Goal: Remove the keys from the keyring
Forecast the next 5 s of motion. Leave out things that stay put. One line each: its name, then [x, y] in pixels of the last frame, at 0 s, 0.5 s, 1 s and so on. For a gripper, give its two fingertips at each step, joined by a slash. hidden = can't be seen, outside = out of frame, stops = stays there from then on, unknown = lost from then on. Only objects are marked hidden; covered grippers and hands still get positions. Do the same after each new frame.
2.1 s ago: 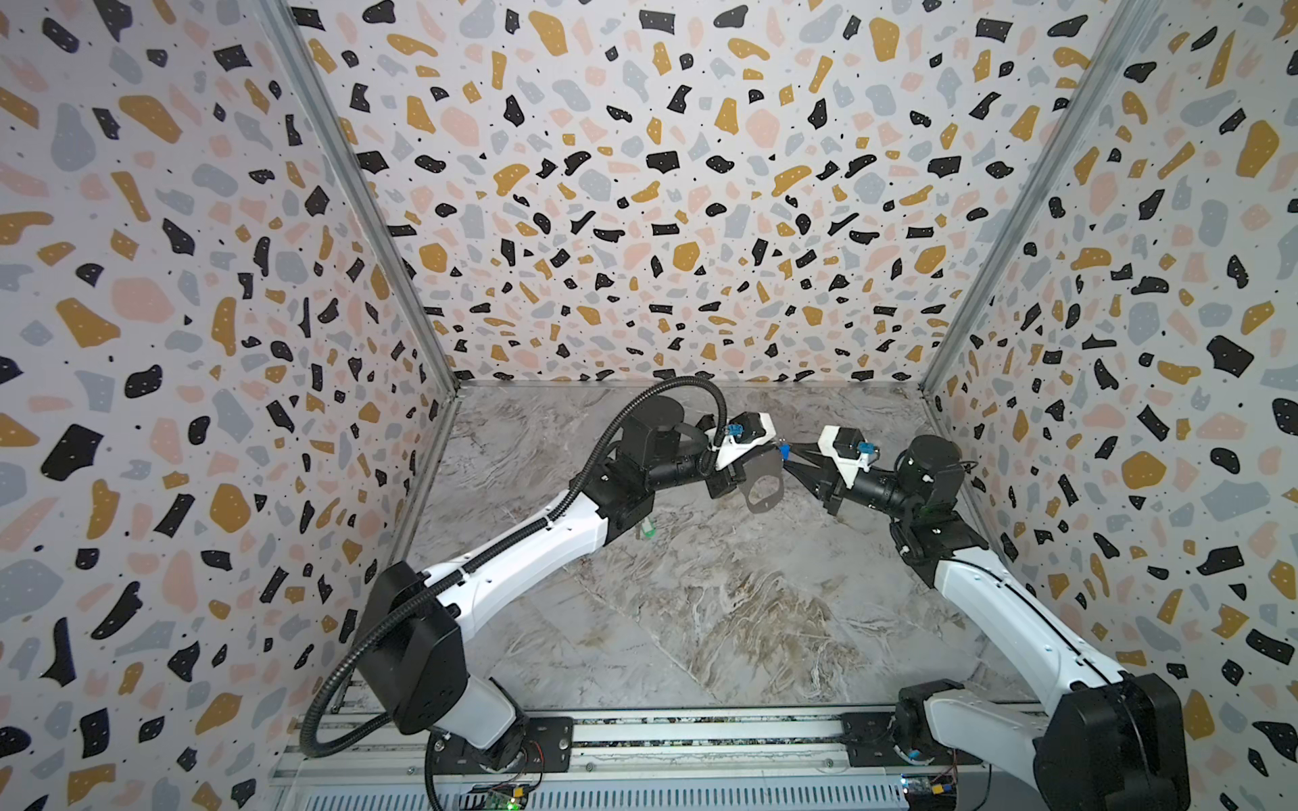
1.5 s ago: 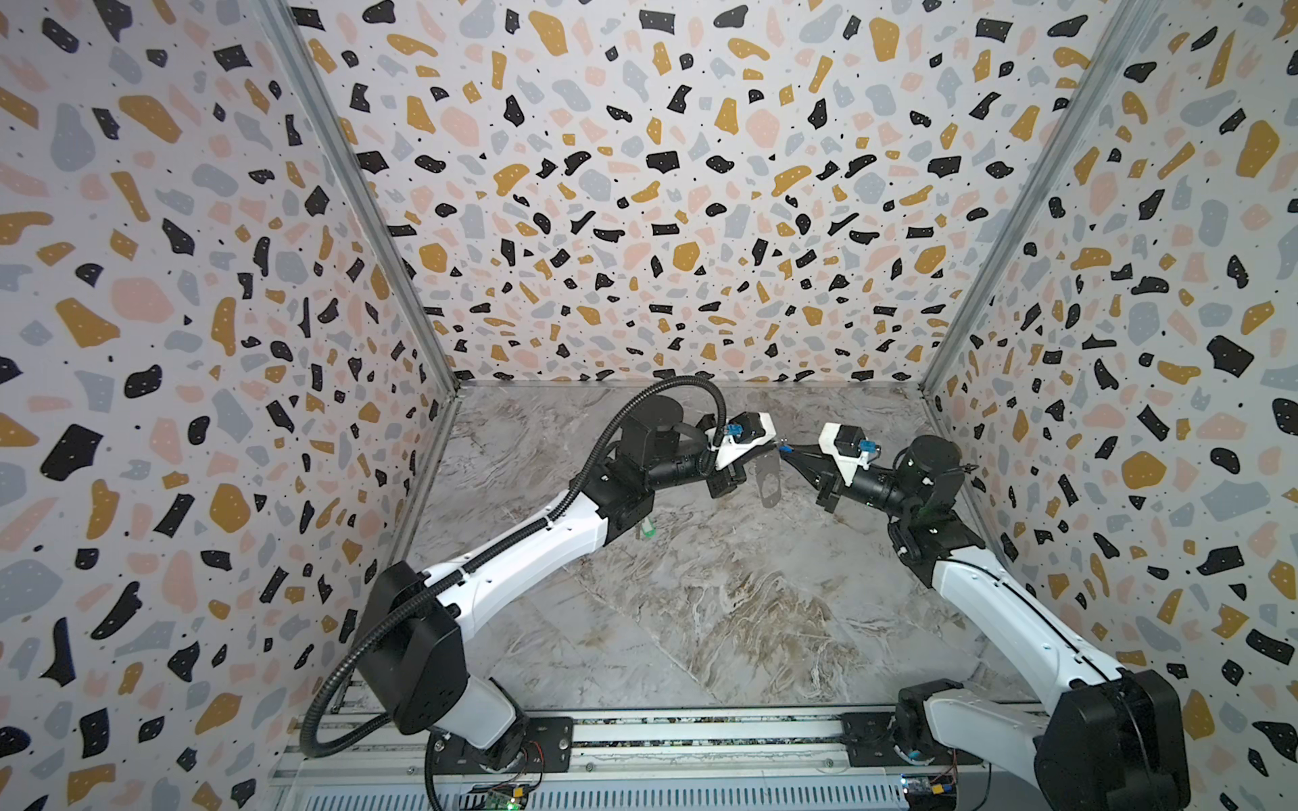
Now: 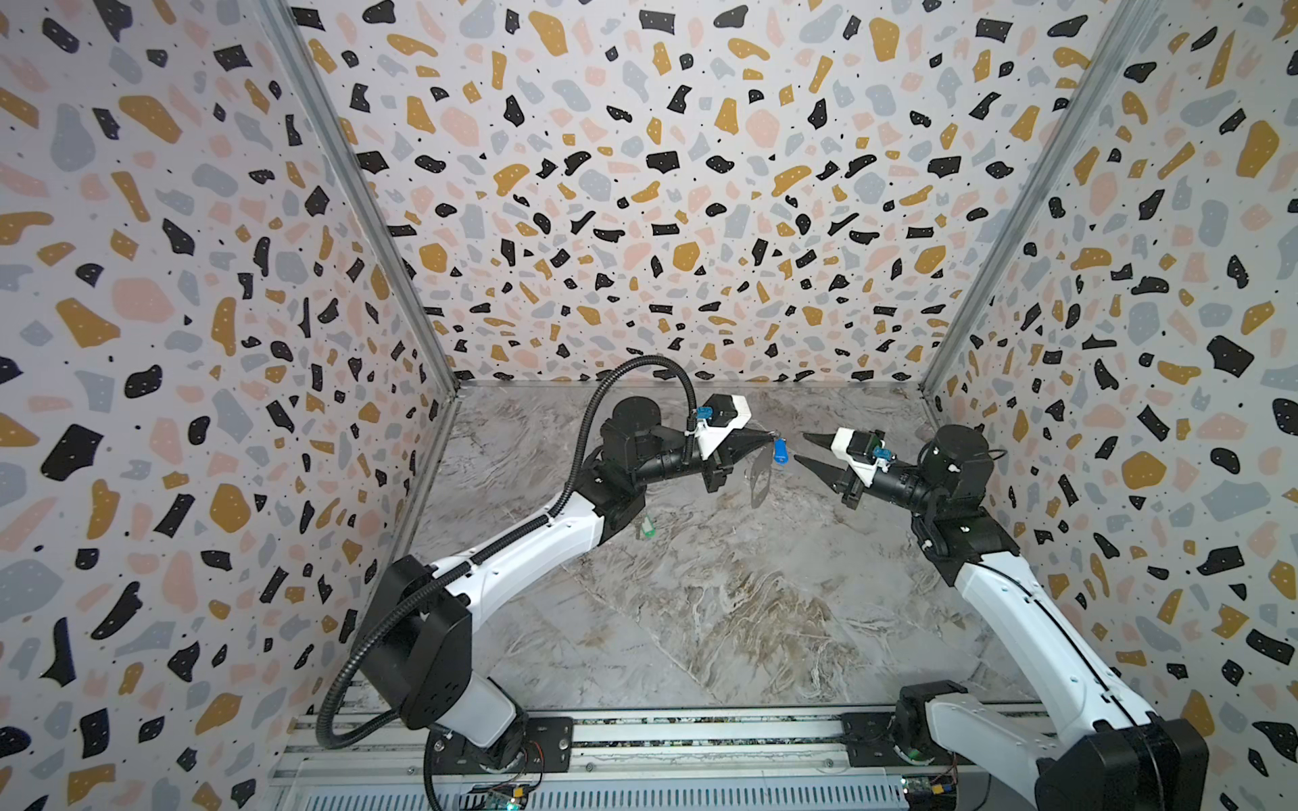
flat grey metal keyring plate: [760, 476] [756, 476] [762, 480] [763, 483] [760, 483] [770, 483] [788, 483] [789, 483] [789, 483] [774, 481] [755, 477]
robot's right gripper: [794, 458]/[802, 439] [783, 456]/[787, 442] [774, 453]/[777, 443] [774, 452]/[776, 444] [773, 454]/[773, 453] [775, 448]/[775, 447] [771, 456]/[771, 456] [767, 461]/[767, 461] [767, 460]/[767, 460] [767, 462]/[769, 456] [786, 472]/[798, 447]

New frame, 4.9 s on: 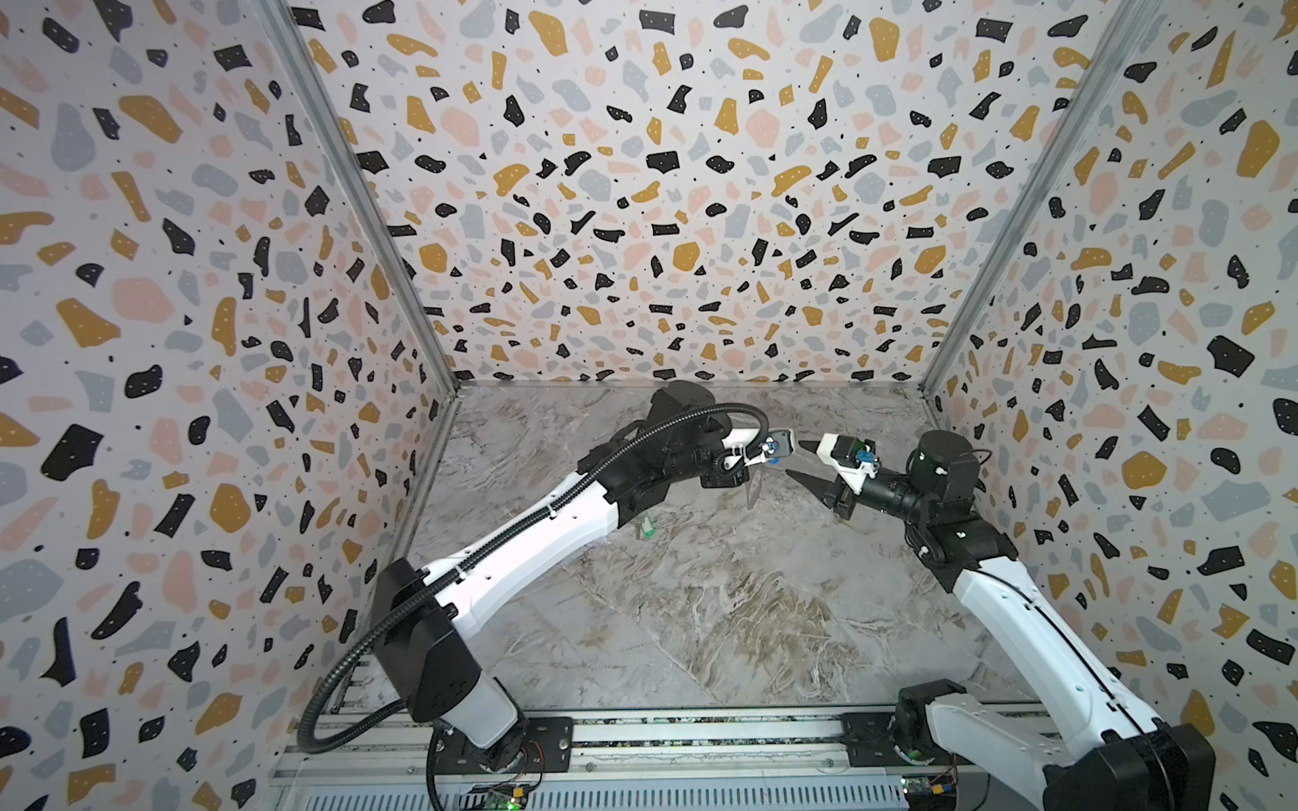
robot's right gripper: [786, 471]/[797, 446] [782, 459]/[795, 435] [777, 450]/[786, 431] [779, 443]/[780, 440] [783, 441]/[784, 439] [781, 442]/[783, 440] [778, 439]/[779, 437] [775, 438]/[778, 433] [795, 448]/[806, 429] [789, 447]/[792, 436] [784, 453]/[786, 444]

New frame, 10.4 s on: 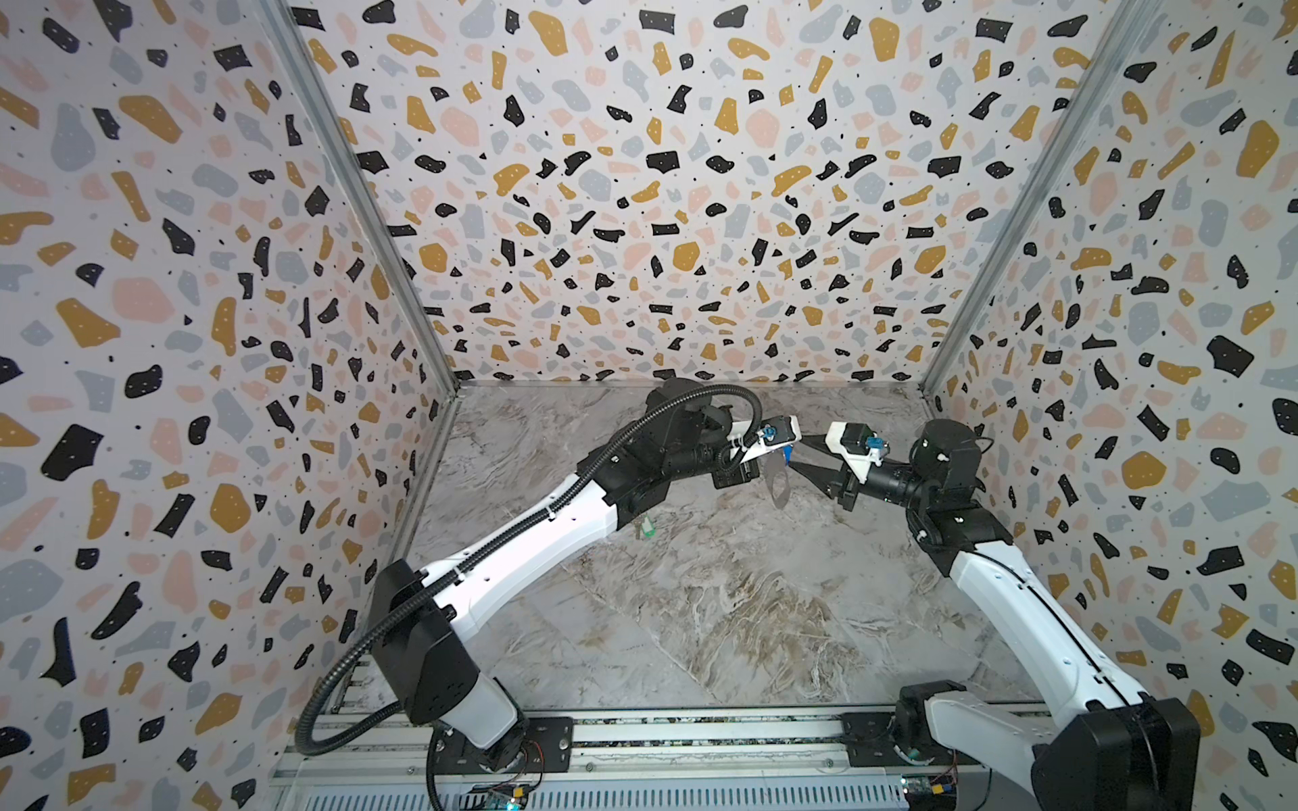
flat grey metal keyring plate: [775, 476] [775, 464] [767, 472] [773, 471] [765, 466] [758, 459] [758, 455] [752, 459] [762, 469] [769, 462] [742, 478]
key with blue tag: [787, 452] [789, 450] [789, 454] [795, 453] [782, 461] [769, 472] [782, 498] [801, 497] stops
robot's left gripper: [776, 438]/[776, 439] [780, 435]/[780, 436] [778, 435]/[778, 435] [778, 433]/[778, 434] [772, 432]/[773, 432] [775, 422]/[775, 422] [768, 420]/[768, 421] [759, 426]/[759, 427] [768, 437]/[768, 438] [769, 439]/[769, 439] [739, 475]/[740, 475]
robot's right gripper: [790, 463]/[799, 441] [786, 456]/[792, 440] [784, 449]/[784, 448] [776, 448]/[776, 446] [773, 448]/[775, 443] [770, 449]/[775, 435] [774, 458]/[775, 454] [802, 467]/[811, 455] [814, 468]/[828, 458] [815, 478]/[829, 468] [813, 484]/[828, 472]

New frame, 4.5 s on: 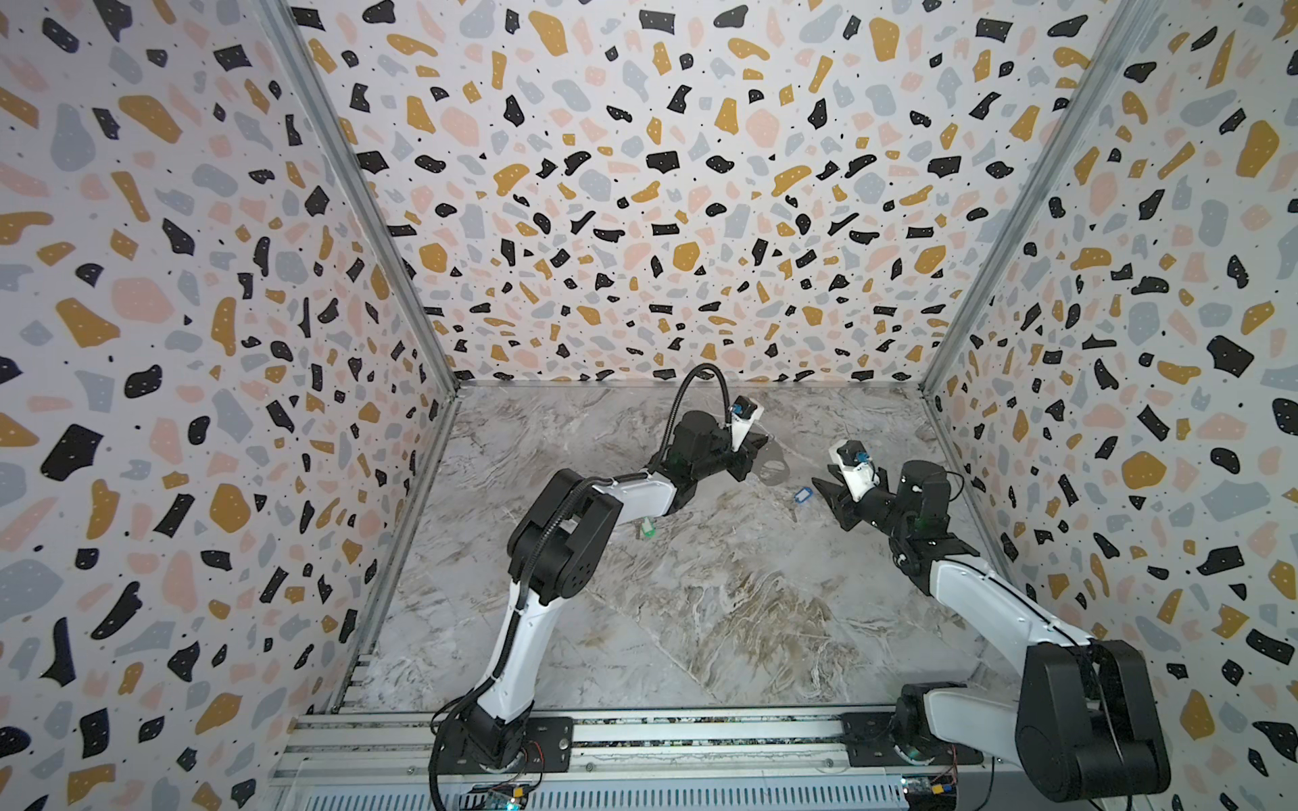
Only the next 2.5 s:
flat grey metal keyring plate: [769, 462] [742, 478] [741, 494] [736, 509] stops
robot's left gripper: [769, 439]/[769, 439] [739, 475]/[740, 475] [719, 500]/[720, 501] [665, 470]/[695, 487] [492, 505]/[548, 500] [489, 513]/[542, 505]
robot's right gripper: [815, 478]/[829, 468] [813, 484]/[828, 472] [811, 488]/[827, 476] [835, 490]/[882, 479] [846, 506]/[895, 503] [839, 496]/[888, 491]

